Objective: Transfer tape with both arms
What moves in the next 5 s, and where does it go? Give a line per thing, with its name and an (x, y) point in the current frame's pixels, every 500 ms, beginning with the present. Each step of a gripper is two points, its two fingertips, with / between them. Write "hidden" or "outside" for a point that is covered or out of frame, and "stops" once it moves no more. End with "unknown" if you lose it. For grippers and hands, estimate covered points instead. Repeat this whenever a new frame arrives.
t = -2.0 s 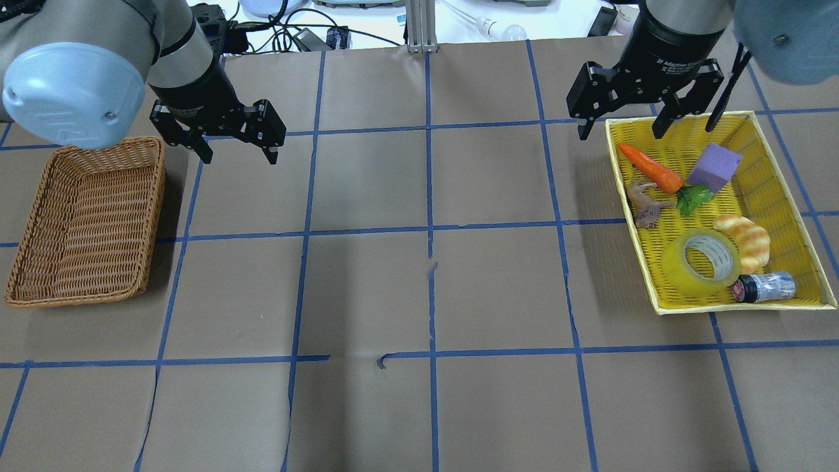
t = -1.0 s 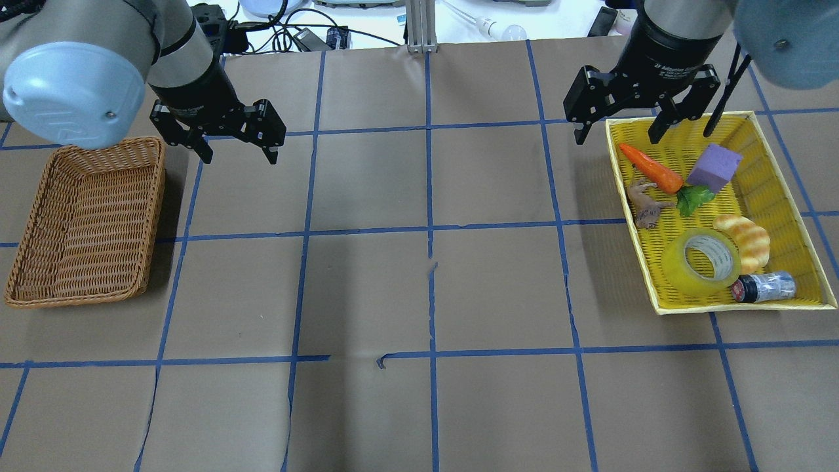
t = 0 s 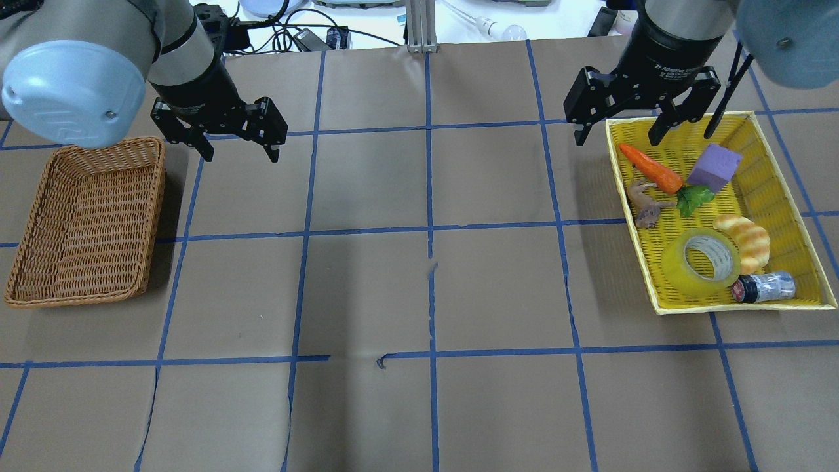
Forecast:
yellow tape roll: (701, 261) (701, 261) (701, 261) (701, 261) (701, 261) (701, 261) (707, 257) (702, 238) (639, 203) (500, 220) (442, 243)
robot's right gripper: (580, 140)/(648, 140) (589, 138)/(658, 138) (665, 157)/(731, 164) (666, 212)/(722, 227) (656, 237)/(708, 253) (653, 250)/(699, 264) (668, 254)/(684, 259) (684, 222)/(697, 226) (597, 183)/(610, 188) (459, 199)/(469, 205) (387, 229)/(395, 236)

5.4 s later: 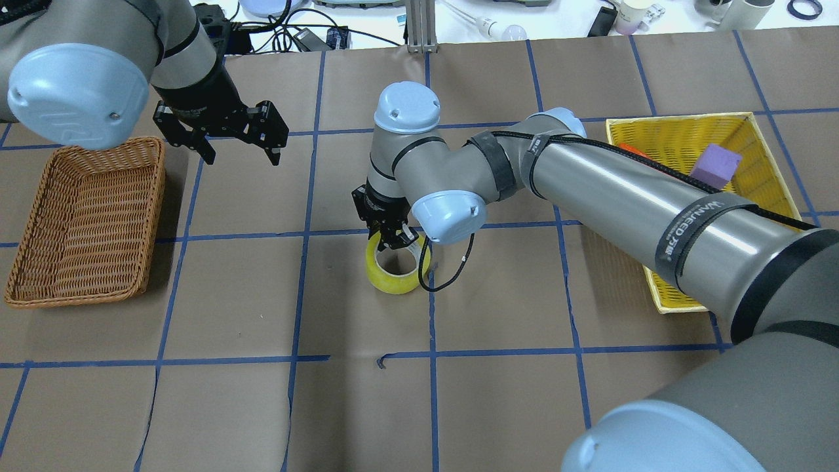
yellow tape roll: (397, 261) (396, 259) (395, 256) (395, 254) (395, 255) (396, 257) (398, 260) (399, 261) (397, 260) (356, 237) (268, 199)
robot's left gripper: (216, 160)/(276, 160) (226, 161)/(284, 159) (273, 178)/(329, 176) (329, 222)/(380, 223) (330, 230)/(377, 232) (339, 236)/(384, 235) (355, 242)/(401, 240) (359, 255)/(404, 254) (365, 260)/(385, 261) (333, 240)/(344, 241) (239, 196)/(250, 197)
robot's right gripper: (376, 237)/(383, 244) (381, 201)/(414, 231) (482, 158)/(533, 179) (568, 154)/(630, 154) (578, 158)/(643, 156) stops

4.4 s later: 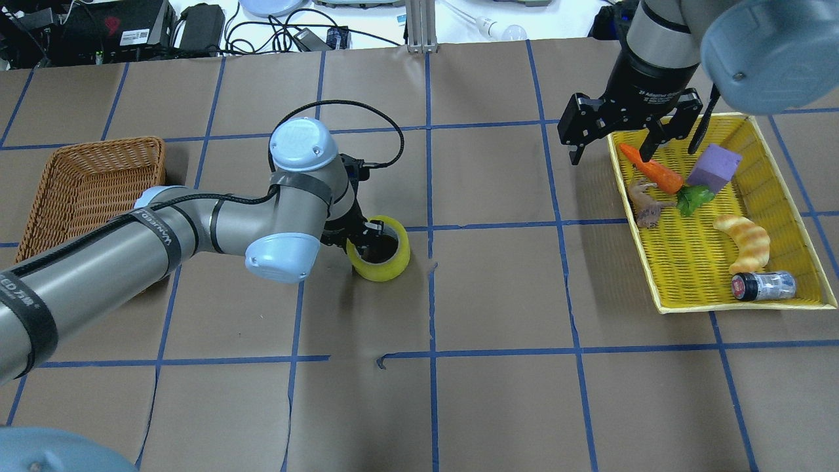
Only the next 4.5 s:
yellow tape roll: (379, 248) (293, 207) (179, 188) (92, 216) (97, 228) (107, 231) stops
robot's left gripper: (350, 249)/(361, 249) (266, 208)/(277, 208) (153, 182)/(164, 185) (54, 213)/(65, 216) (74, 225)/(84, 228) (47, 195)/(85, 206) (85, 154)/(133, 162) (182, 151)/(235, 147) (213, 163)/(272, 159) (194, 157)/(259, 153)

